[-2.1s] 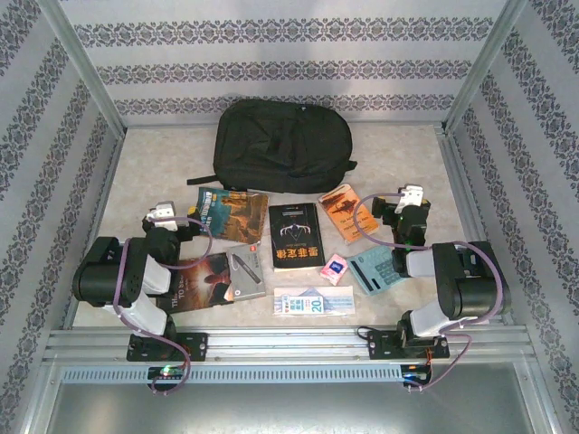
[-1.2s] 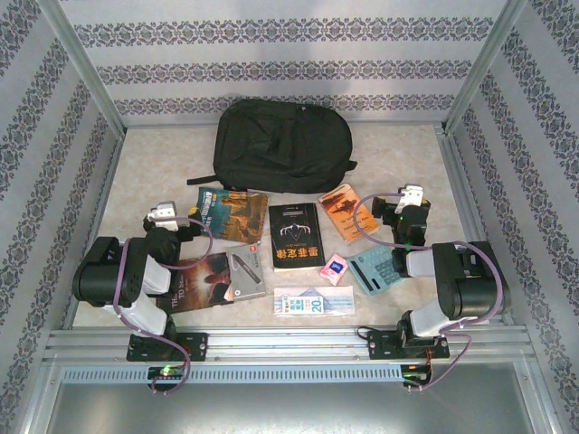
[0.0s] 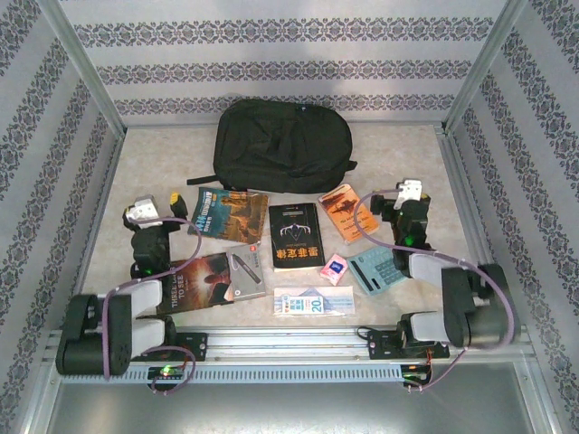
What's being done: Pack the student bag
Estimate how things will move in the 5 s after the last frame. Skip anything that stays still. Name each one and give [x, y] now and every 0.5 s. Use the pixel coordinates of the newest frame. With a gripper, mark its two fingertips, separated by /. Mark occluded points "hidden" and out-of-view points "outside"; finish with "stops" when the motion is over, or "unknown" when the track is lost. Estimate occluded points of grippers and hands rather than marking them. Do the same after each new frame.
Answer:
robot's left gripper: [139, 202]/[172, 194] [165, 162]/[202, 165] [197, 177]/[234, 181] [235, 175]/[267, 179] [233, 183]/[264, 180] [244, 213]/[268, 208] [264, 227]/[281, 221] [271, 234]/[285, 229] [273, 233]/[286, 228] [270, 224]/[283, 220] [246, 205]/[258, 200]
robot's right gripper: [381, 191]/[413, 193] [324, 163]/[360, 152] [354, 191]/[393, 181] [355, 201]/[389, 206] [352, 200]/[380, 210] [328, 199]/[346, 207] [309, 221]/[324, 226] [307, 226]/[320, 231] [307, 225]/[320, 230] [334, 162]/[347, 173] [338, 153]/[342, 156]

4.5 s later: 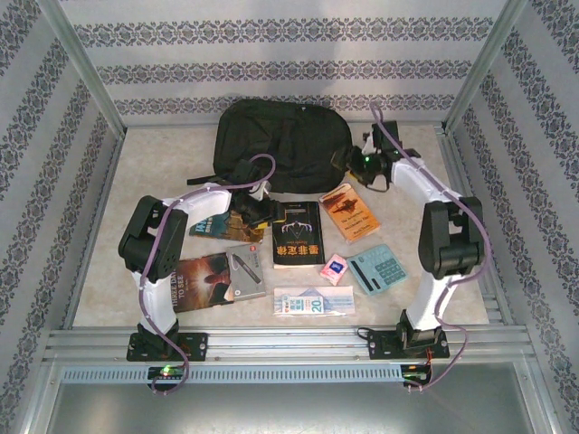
black backpack: [282, 147] [282, 148] [282, 148] [282, 148] [274, 138] [272, 160] [270, 173] [269, 183] [269, 183] [277, 170] [282, 171]
teal and brown picture book: [230, 214] [230, 214] [230, 214] [230, 214] [230, 214] [226, 221] [225, 224] [224, 225] [224, 225] [224, 225] [215, 226]
robot's left gripper: [270, 224]/[283, 220] [246, 205]/[259, 199] [240, 214]/[252, 208] [235, 217]/[248, 210] [229, 206]/[243, 199] [192, 192]/[214, 182] [190, 205]/[213, 195] [207, 207]/[229, 194] [226, 200]/[243, 188] [229, 185]/[246, 174] [200, 161]/[223, 147]
robot's right gripper: [333, 164]/[347, 174] [338, 153]/[342, 156] [346, 140]/[359, 149] [344, 153]/[349, 157] [331, 131]/[332, 131] [312, 142]/[313, 142] [287, 194]/[308, 198] [318, 156]/[341, 161] [319, 170]/[326, 172] [325, 153]/[326, 154] [327, 167]/[328, 167]

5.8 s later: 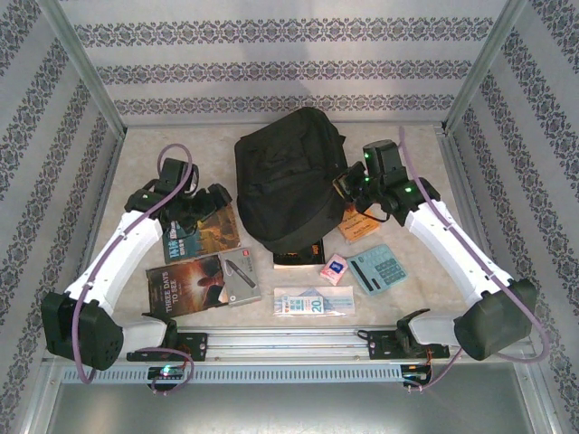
black backpack: [289, 179] [283, 181] [291, 200] [291, 200] [289, 200] [287, 199] [287, 199] [288, 199] [288, 199] [288, 197] [290, 189]
robot's left gripper: [203, 219]/[226, 202] [186, 194]/[212, 177] [195, 200]/[220, 186] [244, 210]/[268, 203] [289, 202]/[312, 200] [305, 202]/[324, 204] [314, 213]/[325, 223] [324, 202]/[332, 211] [330, 208]/[332, 210] [327, 208]/[327, 209] [315, 219]/[315, 219]
robot's right gripper: [336, 185]/[337, 185] [307, 177]/[312, 188] [335, 203]/[355, 213] [340, 192]/[352, 198] [337, 193]/[339, 194] [336, 188]/[337, 189] [337, 191]/[337, 192] [336, 191]/[337, 192] [336, 190]/[336, 191] [337, 189]/[338, 190] [339, 183]/[339, 184]

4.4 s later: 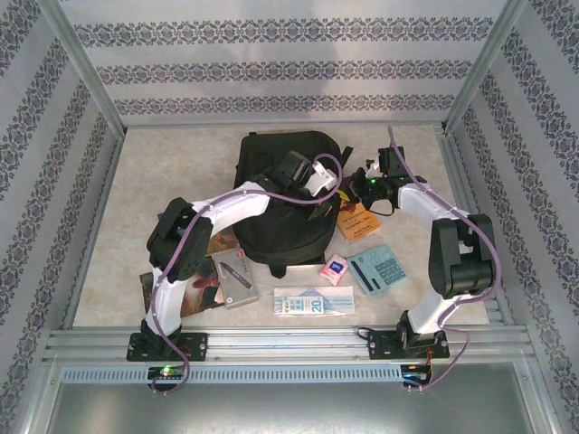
black backpack: [288, 199] [290, 190] [289, 185] [291, 182] [306, 188] [305, 191] [303, 191] [302, 190] [301, 188] [290, 180] [290, 179]
robot's left gripper: [330, 209]/[330, 209] [319, 219]/[319, 219] [295, 219]/[295, 219] [295, 217]/[296, 217] [333, 216]/[333, 217] [332, 220]/[332, 220] [320, 229]/[320, 230] [307, 233]/[307, 234] [287, 234]/[287, 235] [283, 232]/[283, 233] [317, 224]/[317, 224]
robot's right gripper: [336, 190]/[337, 191] [338, 185]/[339, 186] [340, 181]/[340, 182] [345, 177]/[357, 189] [352, 184]/[363, 201] [343, 203]/[345, 206] [346, 208]/[347, 209] [344, 205]/[345, 206] [345, 207]/[346, 208] [336, 193]/[337, 194] [357, 165]/[372, 178]

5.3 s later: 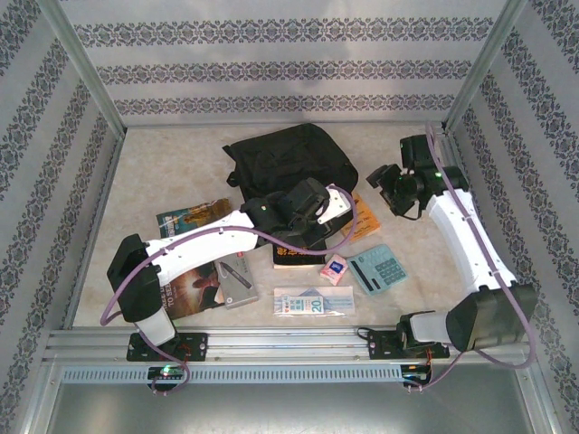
black backpack: [292, 179] [294, 181] [293, 182] [293, 183] [292, 184] [292, 184] [295, 179] [304, 184] [310, 189] stops
robot's left gripper: [326, 219]/[327, 220] [329, 221]/[329, 221] [330, 219]/[331, 220] [321, 223]/[321, 223] [306, 223]/[306, 223] [291, 221]/[291, 221] [290, 212]/[290, 212] [325, 213]/[325, 213] [333, 227]/[333, 228] [329, 230]/[329, 230] [317, 231]/[317, 231]
robot's right gripper: [372, 184]/[385, 201] [346, 191]/[356, 207] [338, 208]/[343, 215] [338, 216]/[339, 216] [336, 218]/[337, 218] [340, 216]/[340, 217] [346, 201]/[350, 206] [363, 189]/[374, 203] [350, 210]/[357, 220] [352, 223]/[352, 224] [349, 224]/[349, 224]

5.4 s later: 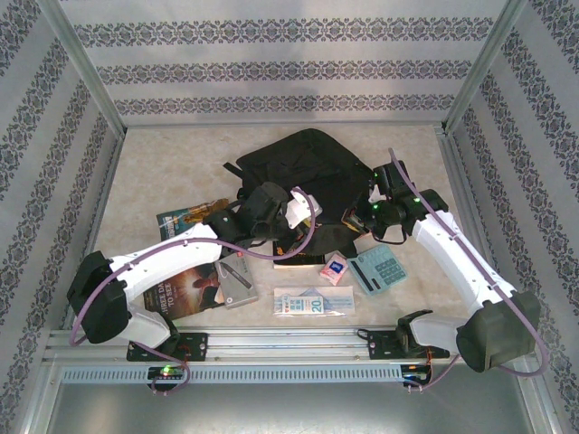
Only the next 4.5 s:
black backpack: [306, 189] [305, 187] [305, 184] [308, 182] [314, 186] [320, 190] stops
robot's left gripper: [310, 227]/[310, 228] [303, 219]/[303, 219] [297, 202]/[297, 203] [299, 204]/[300, 204] [317, 217]/[317, 217] [333, 225]/[333, 225] [330, 225]/[330, 225] [323, 224]/[323, 224] [311, 222]/[311, 222] [290, 206]/[290, 207]
robot's right gripper: [347, 221]/[348, 222] [347, 218]/[348, 218] [342, 213]/[343, 213] [353, 209]/[354, 209] [367, 201]/[381, 211] [362, 219]/[370, 235] [357, 229]/[357, 230] stops

